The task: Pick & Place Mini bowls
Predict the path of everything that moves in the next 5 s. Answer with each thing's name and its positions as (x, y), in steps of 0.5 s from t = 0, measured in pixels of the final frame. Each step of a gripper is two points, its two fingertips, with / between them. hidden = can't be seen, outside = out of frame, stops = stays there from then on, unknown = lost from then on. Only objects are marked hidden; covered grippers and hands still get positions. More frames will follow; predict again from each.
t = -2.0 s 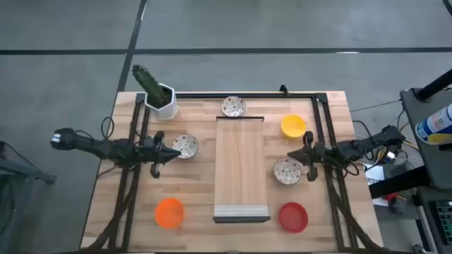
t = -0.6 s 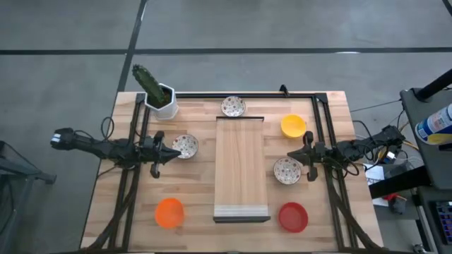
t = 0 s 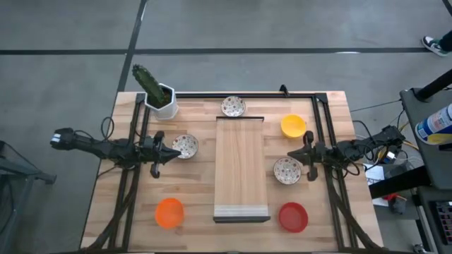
right gripper: (287, 154)/(287, 155) (293, 147)/(295, 156) (296, 144)/(298, 156) (292, 152)/(292, 156) (300, 152)/(301, 164) (293, 160)/(296, 173) (288, 166)/(292, 178) (286, 167)/(290, 180) (287, 166)/(291, 179) (288, 165)/(292, 178) (289, 159)/(294, 173)

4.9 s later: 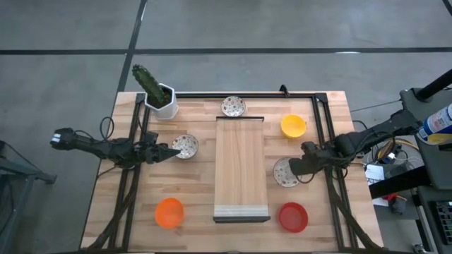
white floral patterned mini bowl: (287, 172) (280, 161) (260, 148) (248, 140) (239, 134) stops
right gripper: (290, 162)/(295, 176) (285, 149)/(290, 164) (261, 135)/(271, 149) (243, 126)/(254, 137) (232, 120)/(242, 130) (230, 120)/(240, 129) (231, 123)/(242, 131) (233, 123)/(244, 133) (237, 122)/(250, 134) (242, 114)/(254, 126) (242, 103)/(253, 116)

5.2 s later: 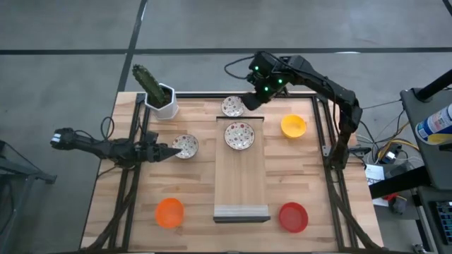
right gripper: (241, 98)/(251, 111) (245, 85)/(253, 97) (250, 85)/(254, 96) (254, 92)/(255, 101) (254, 97)/(254, 105) (254, 100)/(253, 107) (251, 100)/(249, 109) (249, 100)/(246, 109) (246, 99)/(243, 106) stops

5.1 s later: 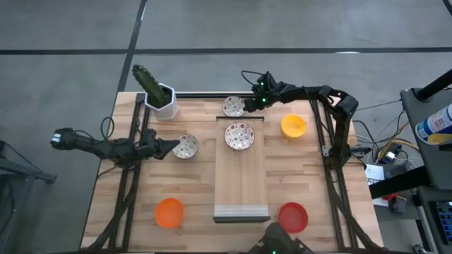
white floral patterned mini bowl: (234, 107) (233, 107) (239, 111) (240, 107) (245, 97) (253, 91) (255, 99) (244, 123) (241, 131) (239, 133) (239, 135)
right gripper: (244, 101)/(243, 109) (244, 99)/(242, 108) (242, 103)/(244, 111) (245, 99)/(246, 107) (251, 89)/(253, 97) (258, 80)/(261, 90) (258, 85)/(263, 96) (243, 106)/(254, 121) (237, 113)/(252, 128) (233, 116)/(250, 131) (233, 118)/(251, 133)

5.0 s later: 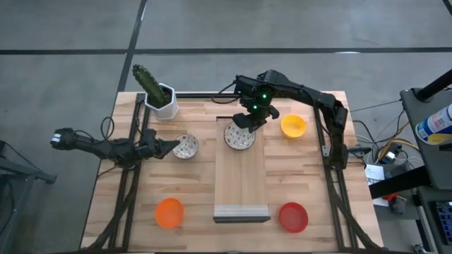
right gripper: (233, 118)/(251, 133) (233, 117)/(251, 132) (233, 117)/(251, 132) (233, 117)/(251, 132) (233, 117)/(250, 132) (233, 115)/(250, 131) (233, 114)/(249, 130) (234, 113)/(249, 128) (236, 110)/(250, 125) (239, 107)/(252, 123) (239, 112)/(253, 127)

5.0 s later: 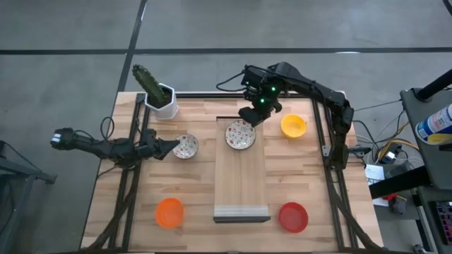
left gripper: (180, 143)/(180, 141) (180, 143)/(180, 141) (180, 143)/(180, 141) (180, 143)/(180, 141) (180, 143)/(180, 141) (180, 142)/(180, 141) (177, 140)/(177, 138) (181, 147)/(180, 143) (188, 159)/(188, 153) stops
right gripper: (239, 112)/(253, 127) (239, 114)/(254, 128) (239, 114)/(254, 128) (238, 113)/(253, 127) (238, 113)/(253, 127) (238, 112)/(252, 125) (239, 110)/(252, 123) (246, 108)/(262, 123) (254, 104)/(277, 123) (261, 106)/(287, 126) (261, 107)/(286, 127)

